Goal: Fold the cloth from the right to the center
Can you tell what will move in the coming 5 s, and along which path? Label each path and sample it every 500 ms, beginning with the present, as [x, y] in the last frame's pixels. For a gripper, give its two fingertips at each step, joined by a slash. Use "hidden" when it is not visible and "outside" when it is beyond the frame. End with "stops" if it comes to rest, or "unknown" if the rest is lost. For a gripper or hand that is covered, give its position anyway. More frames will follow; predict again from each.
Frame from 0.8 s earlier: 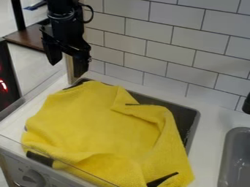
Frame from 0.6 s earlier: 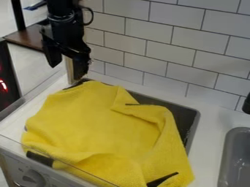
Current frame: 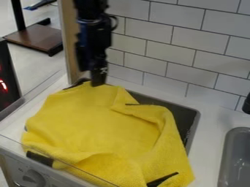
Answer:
yellow cloth: [108, 135] [108, 135] [108, 135] [108, 135] [108, 135] [108, 135] [108, 135] [108, 135] [104, 136] [97, 139] [95, 140]
black gripper: [98, 85]/[84, 70] [117, 89]/[113, 74] [133, 101]/[133, 85] [143, 110]/[144, 94] [145, 112]/[147, 102] [146, 112]/[148, 107] [140, 105]/[142, 101] [132, 97]/[134, 92] [113, 99]/[116, 94] [84, 118]/[89, 112] [82, 130]/[87, 124]

